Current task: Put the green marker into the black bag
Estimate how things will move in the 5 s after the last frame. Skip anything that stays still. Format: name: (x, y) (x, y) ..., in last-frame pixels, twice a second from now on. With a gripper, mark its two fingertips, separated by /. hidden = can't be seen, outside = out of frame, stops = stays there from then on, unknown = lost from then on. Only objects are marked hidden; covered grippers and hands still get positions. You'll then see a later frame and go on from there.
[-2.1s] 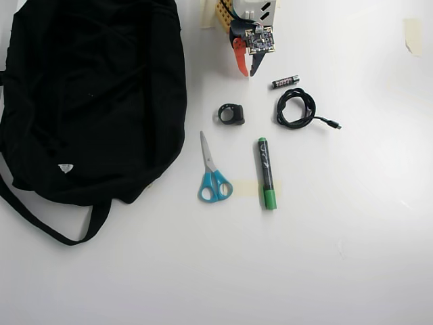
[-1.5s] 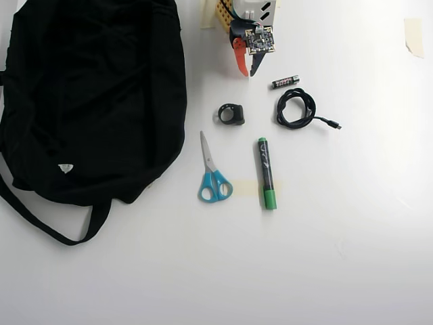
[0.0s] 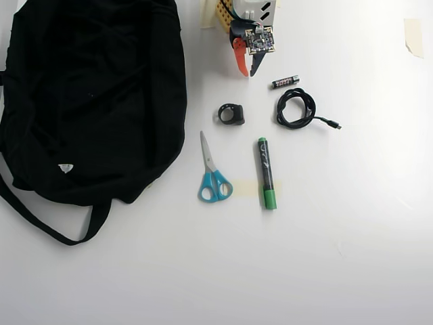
gripper: (251, 75)/(251, 75) (259, 90)/(259, 90) (284, 98)/(283, 99) (303, 126)/(303, 126) (294, 159)/(293, 159) (287, 182)/(287, 182) (285, 183)/(285, 183) (272, 182)/(272, 182) (282, 156)/(282, 156) (289, 148)/(289, 148) (299, 128)/(299, 128)

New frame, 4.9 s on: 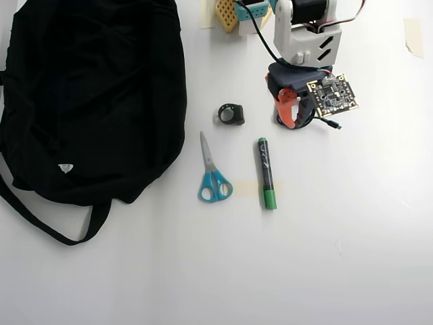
gripper: (297, 132)/(297, 132) (291, 129)/(291, 129) (285, 149)/(278, 155) (280, 155)/(268, 164) (285, 154)/(272, 164) (283, 155)/(272, 166) (281, 164)/(269, 174) (280, 164)/(269, 174) (280, 163)/(269, 173) (279, 163)/(268, 173) (278, 164)/(273, 167)

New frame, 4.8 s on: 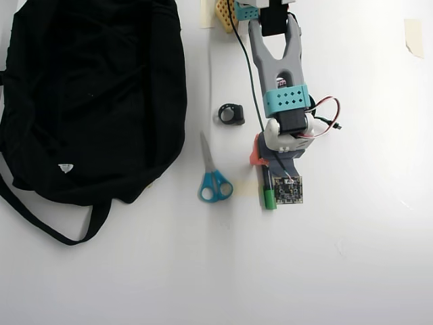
green marker: (267, 174) (271, 173) (277, 169) (282, 164) (286, 160) (284, 145) (280, 120) (271, 105) (254, 97) (203, 90) (141, 61)
gripper: (278, 164)/(268, 172) (278, 164)/(275, 167) (279, 161)/(276, 164) (284, 154)/(281, 157) (291, 149)/(287, 153) (289, 135)/(285, 139) (285, 110)/(281, 113) (282, 96)/(278, 100) (263, 92)/(258, 94) (217, 91)/(212, 92) (161, 67)/(156, 65)

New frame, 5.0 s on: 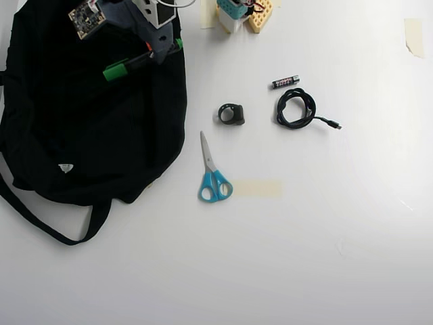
green marker: (141, 61) (104, 34) (95, 51) (94, 68) stops
gripper: (161, 67)/(156, 65) (108, 37)/(105, 34) (110, 42)/(102, 34) (159, 86)/(148, 84) (234, 111)/(234, 111) (269, 90)/(269, 90) (270, 62)/(270, 62) (265, 65)/(265, 65) (261, 74)/(261, 74) (258, 77)/(258, 77) (259, 80)/(259, 80)

